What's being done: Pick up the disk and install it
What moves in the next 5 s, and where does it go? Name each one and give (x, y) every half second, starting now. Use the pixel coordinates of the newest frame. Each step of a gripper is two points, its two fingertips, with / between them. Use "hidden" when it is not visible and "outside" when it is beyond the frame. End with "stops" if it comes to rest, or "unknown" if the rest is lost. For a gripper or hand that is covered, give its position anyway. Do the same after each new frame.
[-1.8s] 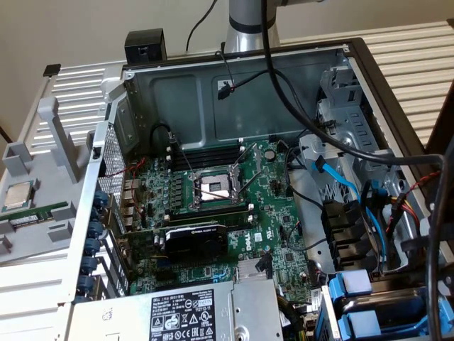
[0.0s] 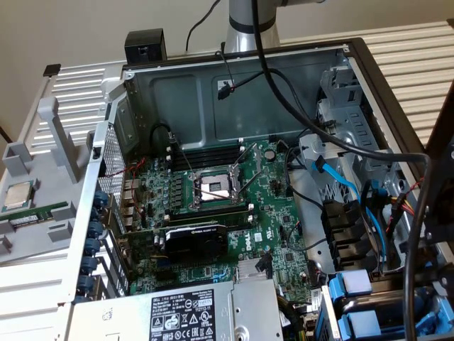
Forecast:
black robot gripper: (399, 247)/(401, 278) (398, 247)/(399, 278) (396, 247)/(397, 278) (394, 247)/(395, 278) (392, 247)/(393, 278) (392, 247)/(392, 278) (391, 247)/(392, 278) (391, 249)/(392, 278) (389, 252)/(391, 278) stops

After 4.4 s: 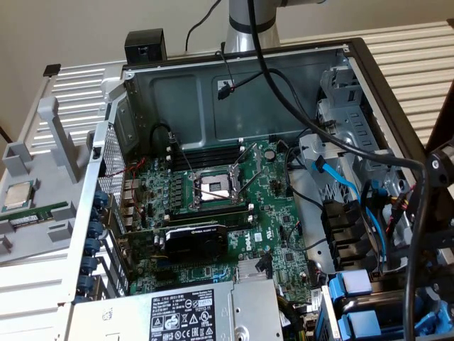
black robot gripper: (388, 254)/(391, 277) (389, 255)/(391, 277) (390, 255)/(392, 276) (390, 255)/(392, 276) (390, 254)/(392, 275) (391, 252)/(393, 273) (392, 250)/(394, 271) (394, 249)/(396, 270) stops

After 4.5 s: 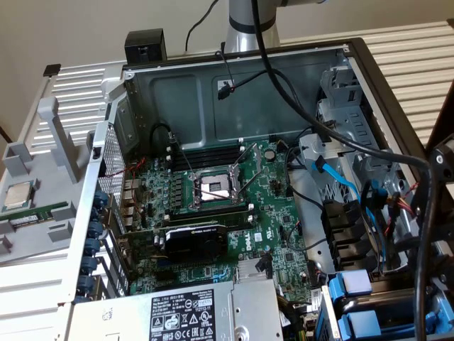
black robot gripper: (395, 247)/(397, 267) (396, 248)/(398, 267) (396, 249)/(398, 267) (396, 250)/(398, 267) (396, 252)/(397, 267) (395, 253)/(396, 268) (394, 255)/(395, 268) (393, 256)/(394, 268) (392, 257)/(394, 268) (391, 257)/(393, 268) (393, 254)/(395, 266)

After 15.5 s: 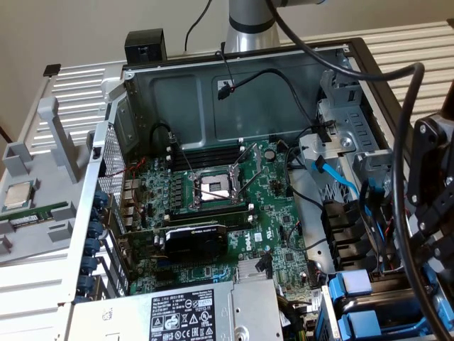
black robot gripper: (396, 251)/(399, 266) (395, 250)/(398, 266) (394, 248)/(397, 263) (392, 244)/(396, 259) (392, 243)/(395, 258) (391, 243)/(394, 258) (391, 242)/(393, 257) (390, 243)/(393, 258) (389, 244)/(392, 259) stops

